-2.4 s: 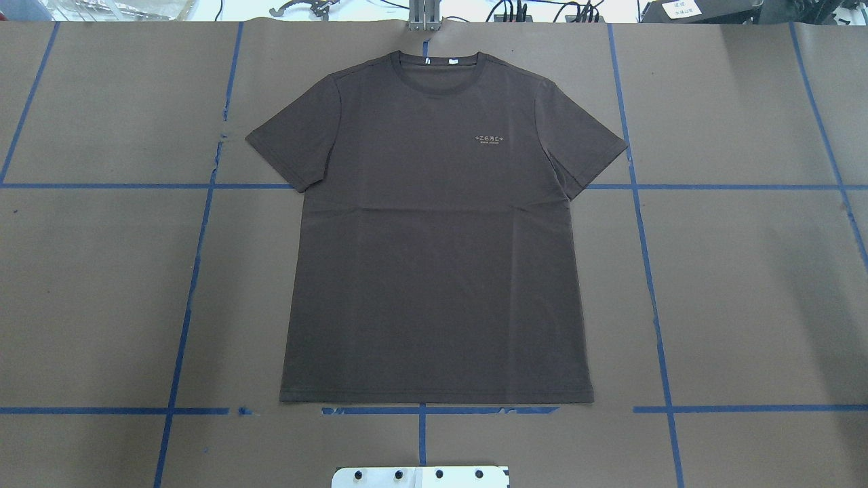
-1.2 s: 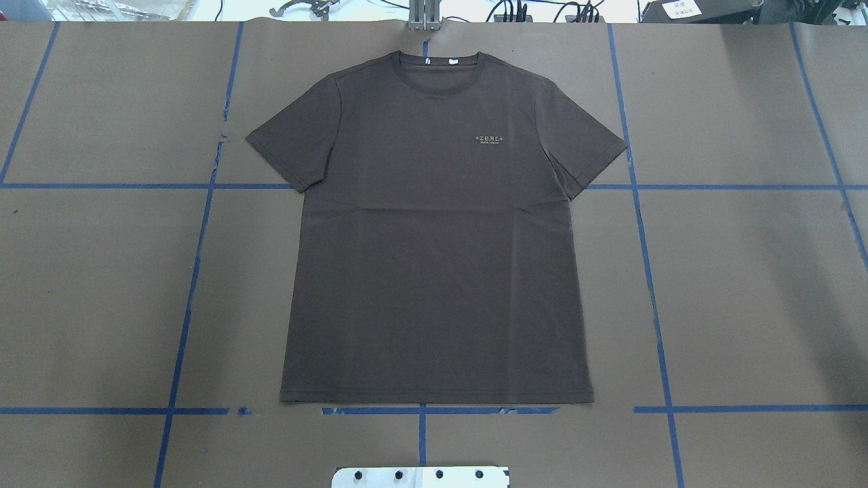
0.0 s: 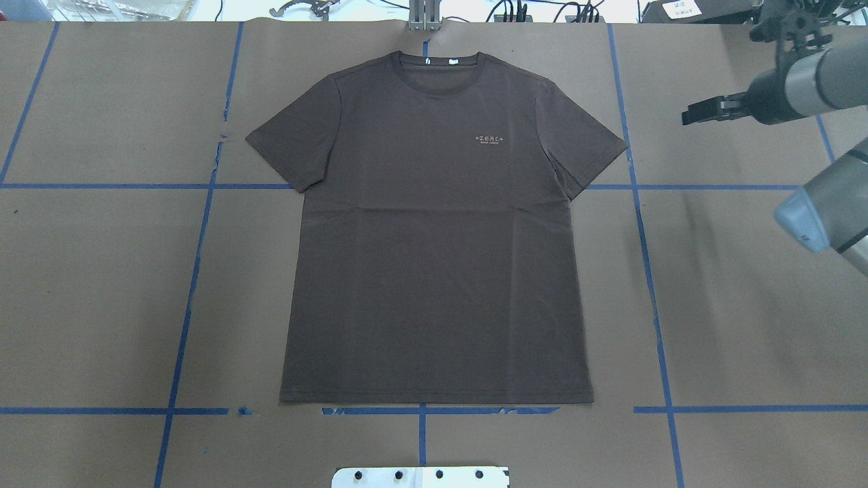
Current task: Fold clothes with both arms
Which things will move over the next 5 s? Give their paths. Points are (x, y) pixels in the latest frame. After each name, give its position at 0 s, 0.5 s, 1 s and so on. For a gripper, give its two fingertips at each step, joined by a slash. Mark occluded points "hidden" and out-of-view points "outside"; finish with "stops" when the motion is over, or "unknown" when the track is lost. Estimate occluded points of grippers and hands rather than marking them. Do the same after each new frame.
robot's right gripper: (684, 119)/(726, 114) (611, 132)/(646, 131) (604, 139)/(634, 139) (605, 139)/(635, 139) (603, 141)/(631, 140) (605, 141)/(623, 140) (599, 130)/(600, 130) (550, 115)/(551, 115) (509, 123)/(510, 123) (491, 123)/(512, 123) (537, 90)/(588, 86)

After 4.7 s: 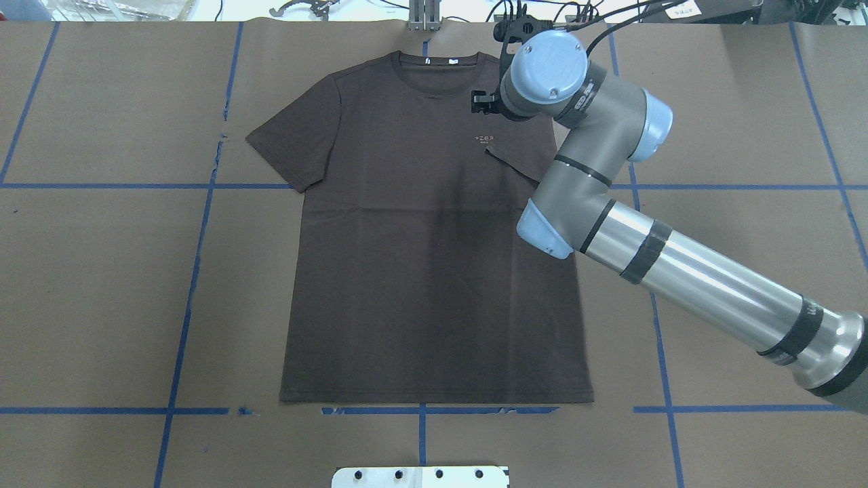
robot's left gripper: outside outside (97, 91)/(141, 92) (208, 113)/(234, 111) (237, 126)/(260, 124) (240, 127)/(262, 125) (248, 131)/(269, 130) (251, 133)/(269, 132) (268, 129)/(269, 128) (315, 122)/(316, 122) (347, 129)/(348, 129)
robot's right gripper: (491, 109)/(528, 108) (595, 80)/(646, 73) (716, 94)/(763, 83) (733, 99)/(780, 88) stops

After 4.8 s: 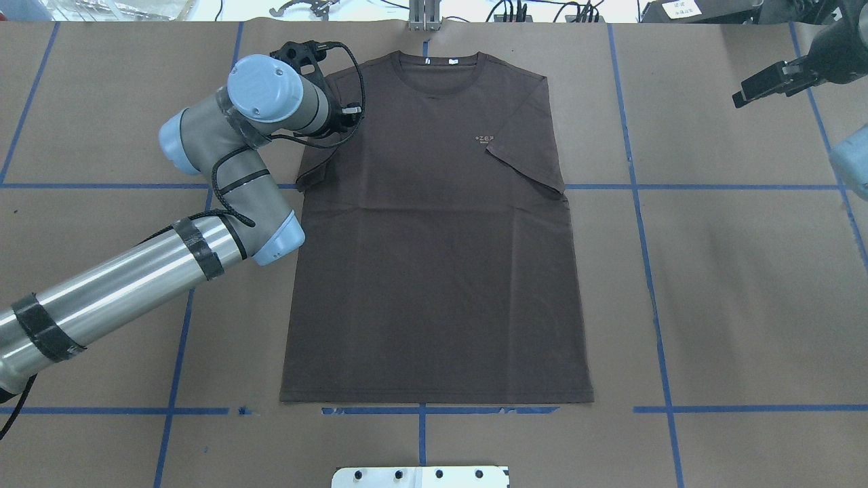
robot's left gripper: (343, 127)/(344, 127) (351, 130)/(351, 129) (348, 130)/(360, 127) (330, 138)/(376, 131) (325, 215)/(374, 210) (321, 307)/(370, 300) (292, 367)/(335, 359) (284, 381)/(320, 375) (278, 386)/(315, 380) (283, 391)/(314, 386) (302, 392)/(304, 391)
robot's right gripper: (736, 102)/(783, 91) (736, 102)/(783, 91) (734, 100)/(782, 90) (687, 121)/(736, 118) (596, 213)/(649, 220) (561, 308)/(614, 319) (552, 342)/(604, 353) stops

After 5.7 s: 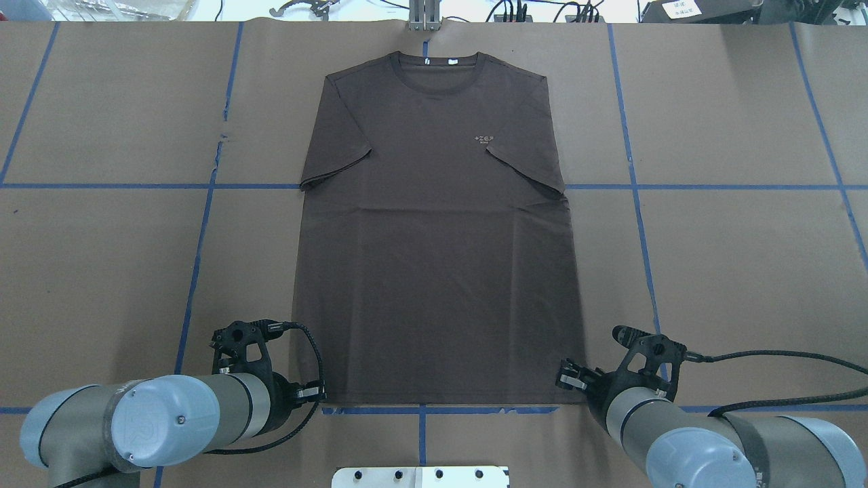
dark brown t-shirt: (435, 237) (436, 238) (436, 239) (437, 242) (437, 249) (437, 256) (434, 308) (424, 249) (421, 227) (420, 218) (419, 211)
robot's left gripper: (310, 391)/(312, 391) (312, 392)/(314, 391) (312, 392)/(314, 392) (312, 392)/(314, 392) (313, 392)/(315, 392) (310, 400)/(312, 400) (263, 438)/(265, 438) (264, 322)/(266, 321) (249, 188)/(251, 188) (277, 148)/(279, 148) (284, 142)/(286, 142)
robot's right gripper: (567, 363)/(594, 372) (575, 377)/(603, 384) (577, 383)/(605, 390) (576, 384)/(602, 391) (588, 387)/(589, 387) (591, 384)/(593, 385) (635, 405)/(637, 405) (616, 311)/(618, 312) (588, 182)/(589, 183) (558, 131)/(560, 132) (538, 127)/(539, 127)

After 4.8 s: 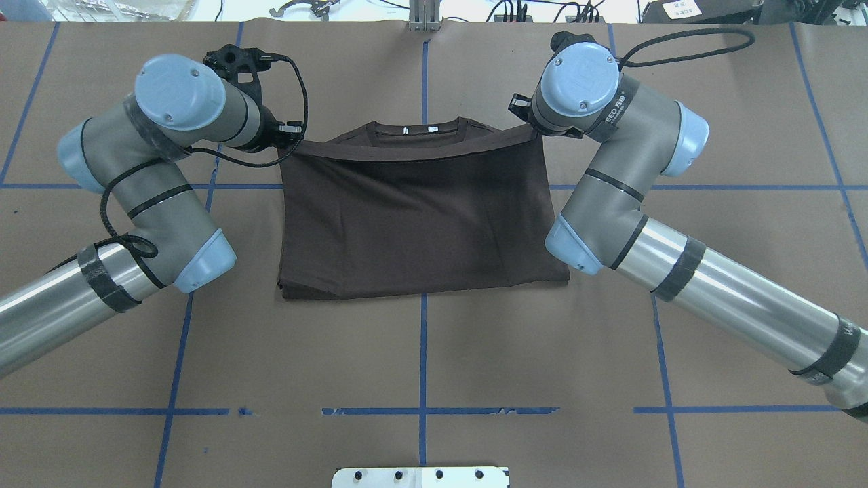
dark brown t-shirt: (419, 211) (418, 209) (418, 207) (418, 207) (418, 207) (418, 207) (418, 207) (413, 204) (389, 198) (367, 165) (335, 144)
robot's left gripper: (283, 142)/(285, 142) (288, 145)/(290, 145) (276, 145)/(298, 146) (244, 182)/(290, 186) (256, 251)/(299, 251) (272, 278)/(302, 276) (288, 283)/(298, 282) (284, 272)/(286, 272) (231, 178)/(233, 178) (248, 93)/(249, 93) (208, 62)/(221, 65)
robot's right gripper: (540, 125)/(541, 125) (540, 132)/(541, 132) (529, 133)/(548, 138) (532, 132)/(579, 140) (534, 133)/(581, 141) (535, 133)/(582, 141) (535, 133)/(582, 141) (536, 135)/(583, 143) (536, 135)/(583, 143) (532, 132)/(579, 140) (507, 137)/(555, 146)

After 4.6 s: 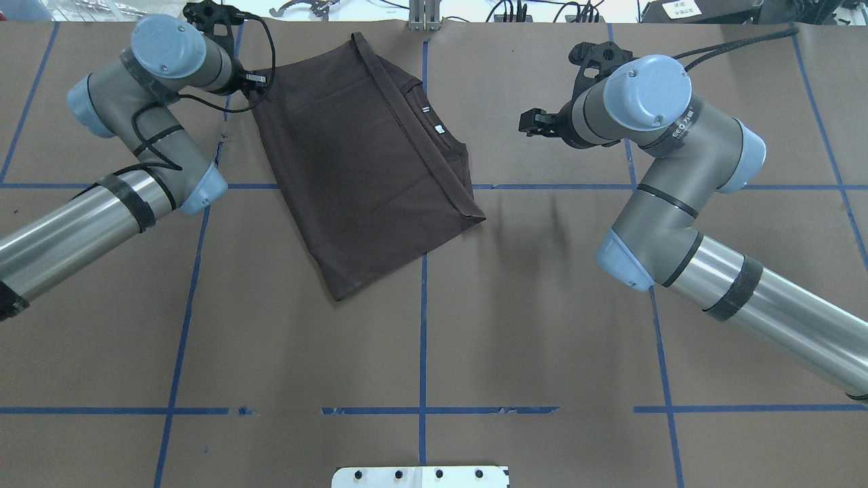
dark brown t-shirt: (364, 160) (335, 144) (335, 144) (335, 144) (335, 144) (335, 144) (335, 144) (335, 144) (336, 145) (339, 158) (383, 205)
robot's left gripper: (245, 85)/(246, 85) (203, 63)/(220, 67) (180, 74)/(225, 85) stops
robot's right gripper: (530, 132)/(578, 140) (500, 136)/(548, 146) (433, 118)/(474, 131) (420, 134)/(445, 141) (428, 145)/(448, 150) (431, 152)/(451, 157) (432, 156)/(451, 160) (432, 160)/(448, 164) (438, 163)/(439, 163) (431, 171)/(432, 171) (470, 250)/(471, 250)

